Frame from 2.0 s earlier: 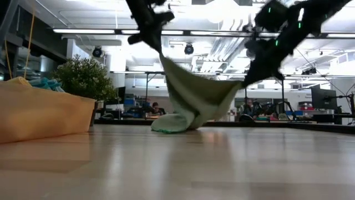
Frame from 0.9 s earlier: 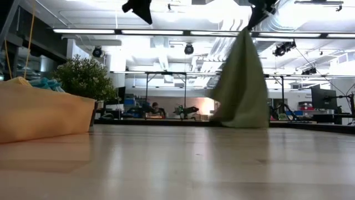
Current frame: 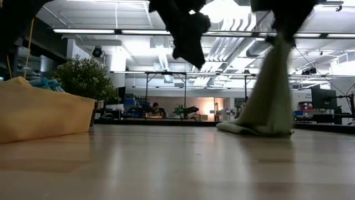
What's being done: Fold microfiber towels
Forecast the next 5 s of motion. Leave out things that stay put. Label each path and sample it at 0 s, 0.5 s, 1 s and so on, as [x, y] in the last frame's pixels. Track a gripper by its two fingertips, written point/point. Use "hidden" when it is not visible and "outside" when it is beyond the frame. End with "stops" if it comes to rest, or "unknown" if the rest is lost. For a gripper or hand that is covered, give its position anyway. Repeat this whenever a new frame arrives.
green microfiber towel: [269, 100] [290, 116] [297, 120] [290, 119] [270, 122] [274, 129] [278, 133] [279, 133] [279, 133] [276, 132] [251, 111]
robot's left gripper: [200, 66]/[203, 63] [242, 93]/[245, 92] [242, 104]/[244, 104] [232, 120]/[232, 120] [222, 105]/[222, 105] [205, 76]/[205, 76] [208, 50]/[208, 50] [224, 34]/[224, 34] [250, 33]/[250, 33] [229, 49]/[229, 49] [228, 53]/[228, 53]
robot's right gripper: [284, 35]/[284, 35] outside [352, 111]/[352, 111] [327, 109]/[327, 109] [262, 116]/[262, 116] [283, 94]/[277, 95] [278, 99]/[280, 99] [282, 121]/[290, 123] [291, 134]/[296, 134] [283, 123]/[283, 123] [235, 81]/[235, 81]

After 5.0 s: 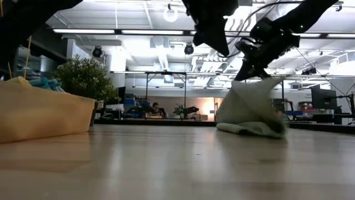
green microfiber towel: [251, 110] [250, 119] [250, 123] [249, 123] [248, 123] [247, 119] [247, 120] [247, 122] [236, 113] [218, 98] [203, 82]
robot's left gripper: [227, 53]/[227, 53] [249, 79]/[249, 79] [278, 95]/[285, 95] [266, 122]/[274, 126] [258, 122]/[261, 124] [258, 107]/[259, 107] [253, 110]/[258, 112] [248, 121]/[253, 124] [254, 113]/[254, 113] [206, 42]/[206, 42] [166, 17]/[166, 17]
robot's right gripper: [235, 82]/[235, 82] [240, 95]/[240, 95] [241, 96]/[241, 96] [241, 96]/[241, 96] [241, 96]/[241, 96] [241, 96]/[241, 96] [241, 96]/[241, 96] [241, 96]/[241, 96] [241, 96]/[241, 96] [236, 69]/[236, 69] [242, 34]/[242, 34]

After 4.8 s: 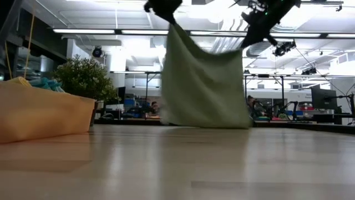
green microfiber towel: [204, 84] [201, 78] [213, 96] [214, 104] [212, 111] [207, 118] [205, 120] [204, 124] [205, 126] stops
robot's left gripper: [175, 22]/[175, 22] [168, 19]/[168, 19] [173, 62]/[173, 62] [143, 89]/[143, 89] [153, 90]/[153, 90] [153, 103]/[153, 103] [151, 104]/[151, 104] [152, 102]/[152, 102] [154, 102]/[158, 103] [163, 82]/[169, 80] [168, 76]/[175, 74]
robot's right gripper: [241, 50]/[241, 50] [247, 28]/[247, 28] [275, 60]/[275, 60] [301, 78]/[301, 78] [274, 90]/[274, 90] [253, 108]/[253, 108] [250, 113]/[250, 113] [247, 110]/[255, 113] [244, 109]/[256, 114] [237, 107]/[248, 111] [233, 117]/[240, 119]

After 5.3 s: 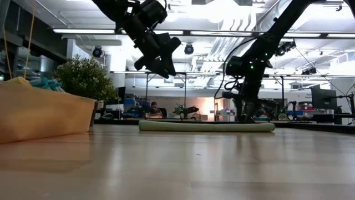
green microfiber towel: [206, 127] [206, 127] [206, 127] [206, 127] [207, 127] [211, 126] [215, 126] [221, 126] stops
robot's left gripper: [168, 76]/[174, 74] [168, 76]/[174, 74] [168, 76]/[175, 74] [168, 76]/[174, 74] [168, 76]/[174, 74] [168, 76]/[174, 74] [168, 76]/[174, 74] [169, 76]/[174, 74] [169, 76]/[175, 74] [169, 76]/[175, 74] [170, 88]/[170, 89]
robot's right gripper: [239, 120]/[245, 122] [237, 123]/[244, 125] [237, 123]/[243, 125] [239, 125]/[242, 126] [240, 123]/[240, 123] [247, 117]/[247, 117] [246, 113]/[246, 113] [257, 115]/[257, 115] [263, 119]/[263, 119] [261, 119]/[267, 119] [245, 93]/[253, 96]

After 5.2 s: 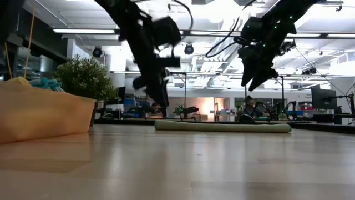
green microfiber towel: [223, 127] [223, 127] [222, 127] [222, 127] [223, 128] [215, 122] [210, 118] [210, 120] [210, 124] stops
robot's left gripper: [168, 103]/[166, 106] [164, 125]/[160, 129] [159, 129]/[156, 132] [160, 130]/[156, 132] [157, 132]/[157, 132] [130, 120]/[130, 120] [144, 110]/[144, 110] [148, 112]/[148, 112] [141, 109]/[144, 109] [159, 92]/[159, 90] [161, 98]/[162, 96]
robot's right gripper: [243, 87]/[250, 91] [246, 85]/[251, 91] [276, 102]/[272, 109] [286, 128]/[277, 126] [285, 133]/[285, 133] [292, 110]/[292, 110] [270, 108]/[270, 108] [267, 110]/[267, 110] [254, 102]/[261, 104] [268, 104]/[280, 109] [261, 126]/[278, 134]

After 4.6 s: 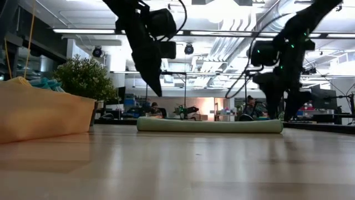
green microfiber towel: [210, 126] [210, 126] [228, 126] [241, 125] [239, 122] [237, 119] [230, 117] [219, 116] [209, 116] [212, 120] [213, 121]
robot's left gripper: [160, 95]/[160, 93] [161, 98]/[162, 96] [160, 90]/[162, 88] [161, 80]/[163, 78] [159, 108]/[161, 109] [165, 130]/[165, 130] [172, 129]/[172, 129] [172, 129]/[172, 129] [172, 129]/[172, 129] [174, 125]/[174, 126] [182, 93]/[182, 93]
robot's right gripper: [272, 114]/[286, 119] [262, 128]/[279, 135] [269, 132]/[271, 133] [294, 120]/[294, 121] [268, 94]/[268, 94] [264, 92]/[264, 92] [240, 86]/[240, 86] [205, 90]/[205, 90] [192, 95]/[192, 96] [191, 85]/[200, 99] [218, 68]/[225, 80]

